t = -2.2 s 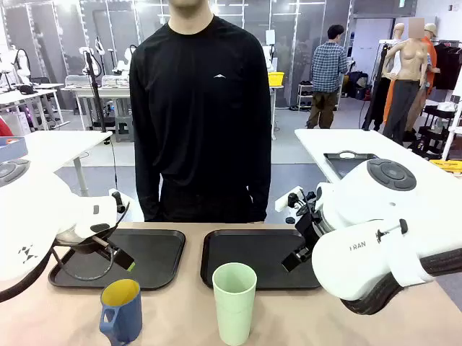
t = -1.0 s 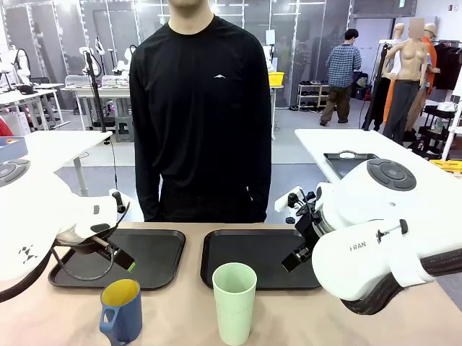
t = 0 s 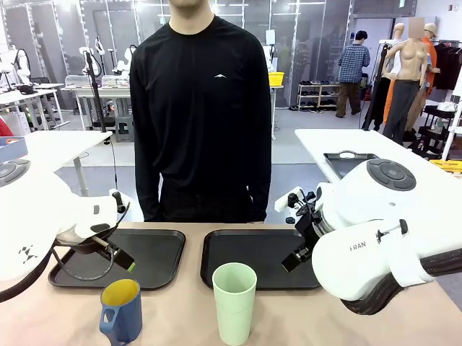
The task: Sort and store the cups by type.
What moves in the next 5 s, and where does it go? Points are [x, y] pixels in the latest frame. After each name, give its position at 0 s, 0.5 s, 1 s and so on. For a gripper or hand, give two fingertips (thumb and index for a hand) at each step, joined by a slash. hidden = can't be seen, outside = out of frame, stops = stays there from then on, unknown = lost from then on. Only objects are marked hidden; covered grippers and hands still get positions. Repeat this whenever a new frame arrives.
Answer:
hand on the right: [250, 231]/[255, 235] [249, 230]/[255, 234] [248, 229]/[255, 233] [248, 228]/[254, 233] [248, 228]/[254, 233] [248, 228]/[254, 233] [248, 228]/[254, 233] [248, 228]/[254, 233] [245, 145]/[250, 153] [242, 40]/[244, 53] [212, 200]/[229, 230]
robot's left gripper: [131, 267]/[108, 251] [134, 247]/[111, 230] [144, 204]/[117, 184] [145, 199]/[117, 175] [115, 194]/[85, 175] [82, 224]/[53, 212] [80, 242]/[51, 235] stops
robot's right gripper: [311, 249]/[287, 267] [307, 222]/[282, 240] [309, 162]/[280, 185] [313, 152]/[283, 179] [337, 170]/[309, 194] [359, 208]/[332, 225] [359, 231]/[331, 244] stops

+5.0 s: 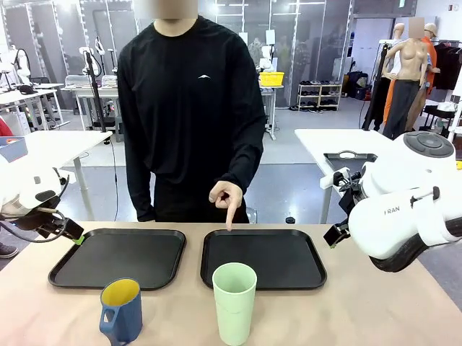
hand on the right: [212, 200]/[229, 230] [206, 203]/[225, 230] [206, 208]/[226, 237] [210, 210]/[228, 241] [211, 210]/[229, 241] [212, 209]/[229, 241] [210, 209]/[227, 240] stops
robot's right gripper: [358, 232]/[331, 244] [358, 232]/[331, 244] [358, 232]/[331, 244] [358, 232]/[331, 244] [358, 232]/[331, 244] [358, 227]/[336, 246] [386, 235]/[371, 258] [386, 241]/[378, 266] [373, 246]/[368, 271] [370, 247]/[367, 273] [358, 263]/[368, 294]

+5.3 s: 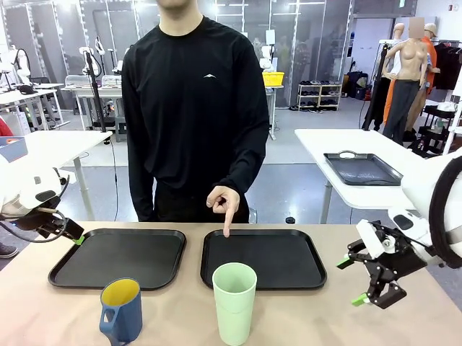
hand on the right: [209, 205]/[226, 236] [209, 206]/[226, 237] [208, 206]/[225, 237] [209, 206]/[225, 237] [208, 206]/[224, 237] [206, 205]/[222, 236] [203, 205]/[218, 236] [203, 205]/[218, 236] [203, 206]/[218, 237] [204, 205]/[218, 233] [204, 200]/[212, 210]
robot's right gripper: [341, 269]/[354, 302] [318, 278]/[333, 313] [305, 268]/[319, 301] [305, 270]/[319, 303] [297, 270]/[311, 303] [267, 274]/[278, 306] [247, 286]/[260, 318] [234, 294]/[246, 326] [227, 296]/[240, 328] [223, 299]/[236, 331] [220, 294]/[233, 325]

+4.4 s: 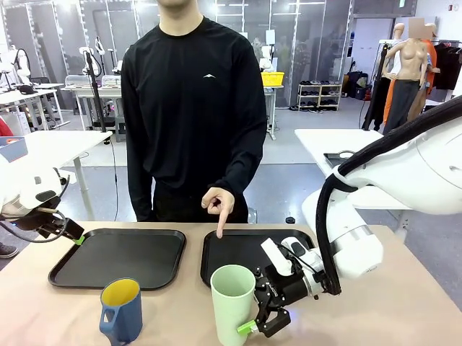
light green tumbler: [232, 305] [232, 304] [231, 304] [230, 304] [226, 290] [227, 280] [227, 281] [227, 281] [227, 281] [227, 281] [224, 277]
hand on the left: outside outside outside outside outside outside outside [131, 118]/[121, 128] [141, 168]/[125, 192] [141, 197]/[123, 226] [142, 199]/[125, 228]
hand on the right: [204, 206]/[219, 237] [204, 201]/[213, 214] [243, 215]/[248, 219] [249, 221]/[255, 225] [247, 222]/[253, 226] [245, 223]/[253, 227] [245, 223]/[253, 227] [245, 223]/[252, 228] [244, 222]/[251, 226] [243, 216]/[247, 221] [242, 216]/[244, 221]
robot's right gripper: [223, 298]/[237, 331] [221, 295]/[234, 327] [218, 299]/[226, 322] [218, 297]/[229, 324] [213, 281]/[225, 309] [213, 273]/[225, 302] stops

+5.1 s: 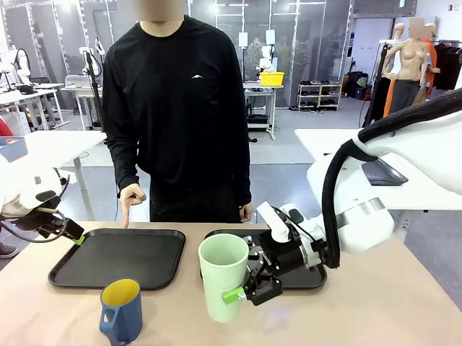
light green tumbler: [223, 276] [187, 235] [151, 216] [132, 212] [130, 221] [131, 227] [131, 230] stops
hand on the left: [142, 199]/[126, 228] [148, 197]/[129, 226] [147, 197]/[130, 226] [147, 197]/[130, 225] [147, 199]/[130, 226] [148, 200]/[131, 226] [149, 199]/[135, 214] [149, 199]/[139, 200] [149, 199]/[139, 200] [151, 203]/[141, 203] [158, 221]/[152, 225]
robot's right gripper: [210, 269]/[222, 297] [181, 232]/[187, 254] [147, 213]/[150, 229] [128, 209]/[129, 224] [126, 218]/[126, 233] [129, 223]/[126, 238] [130, 226]/[126, 240] [133, 227]/[128, 244] [135, 228]/[129, 244] [149, 229]/[144, 244] [166, 225]/[161, 239]

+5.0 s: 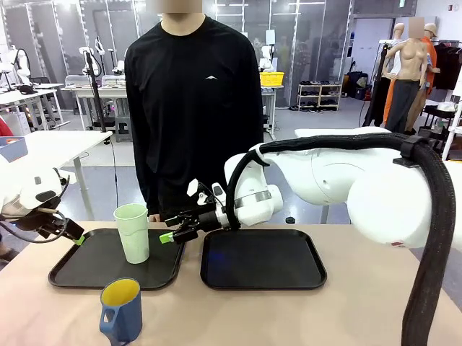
hand on the left: [158, 221]/[152, 225] [158, 222]/[152, 226] [159, 222]/[153, 226] [159, 222]/[153, 226] [160, 222]/[154, 226] [160, 222]/[154, 226] [161, 221]/[155, 225] [157, 181]/[150, 184] [135, 47]/[128, 55] [138, 169]/[127, 202] [141, 195]/[128, 236]
hand on the right: outside outside outside outside outside [248, 222]/[254, 226] [247, 222]/[254, 226] [247, 222]/[254, 226] [247, 220]/[253, 225] [244, 215]/[248, 220] [245, 212]/[248, 218]
robot's right gripper: [166, 225]/[161, 239] [164, 227]/[159, 241] [164, 226]/[159, 240] [173, 223]/[167, 239] [239, 227]/[229, 248] [294, 243]/[281, 265] [326, 240]/[314, 262] stops

